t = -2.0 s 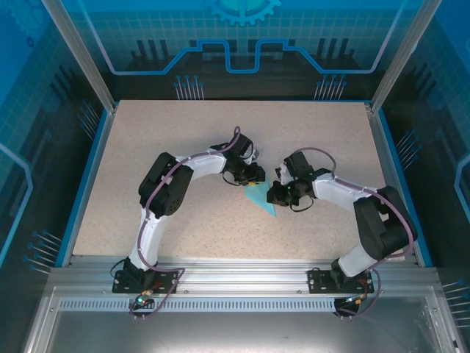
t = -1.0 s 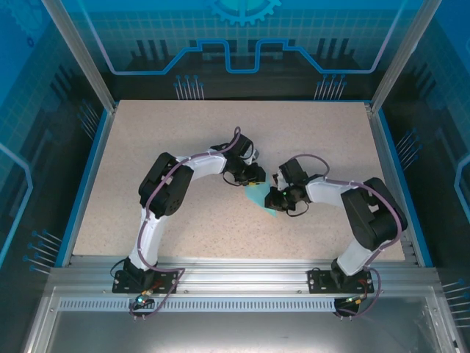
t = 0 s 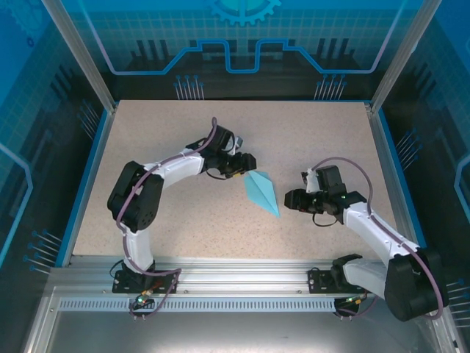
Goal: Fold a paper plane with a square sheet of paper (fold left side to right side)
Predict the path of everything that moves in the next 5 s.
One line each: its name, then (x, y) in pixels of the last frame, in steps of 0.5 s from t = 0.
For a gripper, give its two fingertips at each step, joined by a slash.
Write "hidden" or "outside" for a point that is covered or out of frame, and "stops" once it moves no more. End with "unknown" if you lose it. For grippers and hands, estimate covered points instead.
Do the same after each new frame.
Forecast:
light blue folded paper: (261, 191) (262, 191) (263, 191) (262, 173) (260, 153) (259, 154) (259, 158) (259, 167) (259, 177) (259, 183) (260, 185)
robot's left gripper: (243, 172)/(255, 168) (248, 183)/(257, 178) (260, 178)/(262, 177) (258, 148)/(258, 148) (251, 138)/(252, 138) (252, 139)/(253, 139) (242, 145)/(253, 145) (197, 149)/(216, 147) (181, 151)/(203, 148) (182, 153)/(204, 149) (197, 161)/(218, 158)
robot's right gripper: (285, 201)/(294, 203) (285, 200)/(294, 202) (282, 200)/(293, 202) (286, 175)/(294, 182) (275, 172)/(279, 173) (263, 176)/(264, 176) (268, 178)/(269, 178) (274, 183)/(275, 182) (275, 185)/(276, 184) (263, 208)/(269, 192) (254, 210)/(273, 190)

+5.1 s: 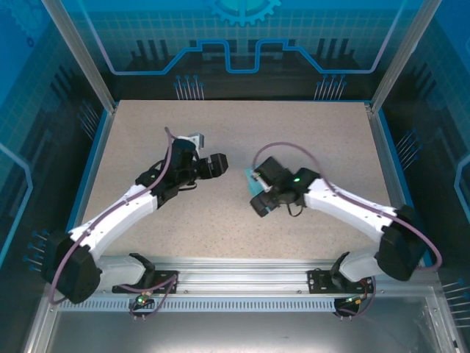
light blue folded paper: (260, 186) (261, 186) (262, 186) (264, 188) (265, 191) (267, 193) (268, 195) (267, 197) stops
robot's left gripper: (204, 163)/(224, 160) (236, 185)/(252, 180) (251, 183)/(259, 180) (258, 185)/(258, 185) (260, 186)/(260, 185) (261, 187)/(262, 187) (239, 179)/(255, 180) (256, 211)/(273, 221) (260, 209)/(276, 219) (260, 211)/(272, 219) (262, 213)/(269, 218)
robot's right gripper: (259, 205)/(280, 188) (287, 195)/(302, 199) (287, 194)/(298, 198) (282, 188)/(292, 193) (275, 181)/(281, 186) (274, 185)/(276, 187) (277, 184)/(278, 184) (277, 188)/(278, 188) (276, 191)/(277, 191) stops

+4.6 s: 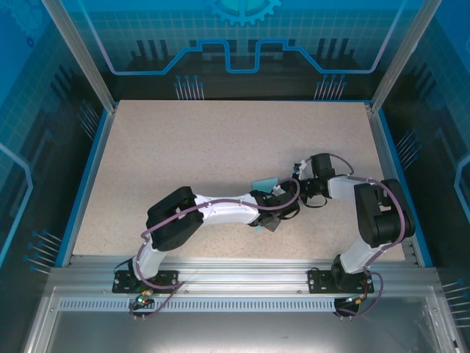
light blue folded paper: (264, 199) (264, 199) (263, 198) (260, 194) (258, 193) (257, 189) stops
robot's left gripper: (260, 211)/(271, 219) (262, 213)/(269, 218) (261, 213)/(264, 214) (260, 206)/(260, 206) (258, 206)/(259, 206) (257, 200)/(258, 200) (256, 199)/(256, 198) (256, 200)/(256, 200) (251, 199)/(257, 195) (245, 184)/(252, 179) (249, 187)/(254, 183)
robot's right gripper: (276, 191)/(276, 192) (276, 192)/(277, 193) (278, 184)/(284, 189) (283, 187)/(292, 193) (269, 191)/(279, 195) (262, 187)/(270, 190) (257, 182)/(265, 185) stops

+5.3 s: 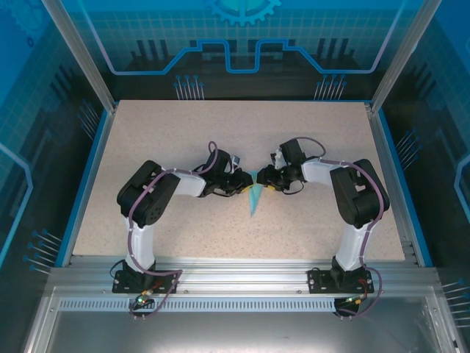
robot's left gripper: (252, 185)/(253, 184) (252, 182)/(252, 182) (251, 183)/(251, 183) (251, 183)/(251, 183) (251, 183)/(251, 183) (250, 183)/(251, 182) (250, 182)/(250, 182) (236, 183)/(243, 180) (262, 189)/(268, 188) (259, 196)/(264, 195) (256, 202)/(260, 201)
robot's right gripper: (257, 183)/(264, 186) (257, 183)/(264, 186) (256, 183)/(264, 186) (258, 180)/(264, 183) (254, 175)/(260, 178) stops

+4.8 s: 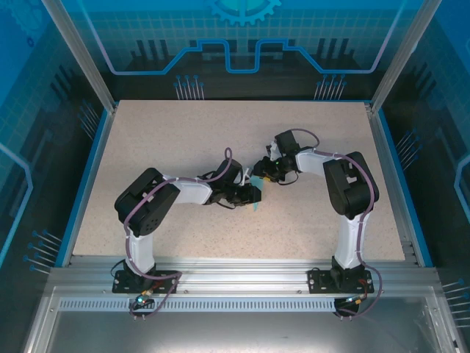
robot's right gripper: (254, 175)/(260, 178) (256, 176)/(260, 178) (256, 176)/(258, 177) (257, 177)/(260, 178) (259, 174)/(262, 175) (268, 161)/(271, 162) (265, 168)/(268, 169) (255, 186)/(258, 187) (256, 190)/(258, 190) (257, 180)/(260, 180) (259, 170)/(262, 171)

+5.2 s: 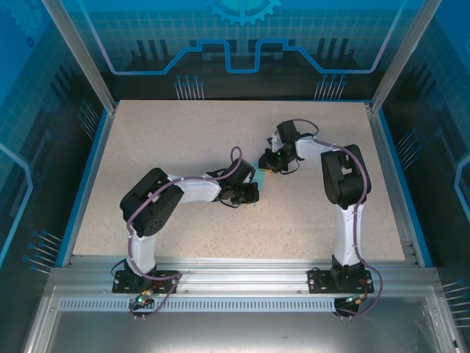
robot's right gripper: (260, 168)/(262, 169) (258, 166)/(262, 167) (271, 144)/(278, 147) (264, 156)/(269, 158) (255, 161)/(260, 162) (260, 154)/(266, 155) (264, 155)/(272, 157) (252, 171)/(257, 172) stops

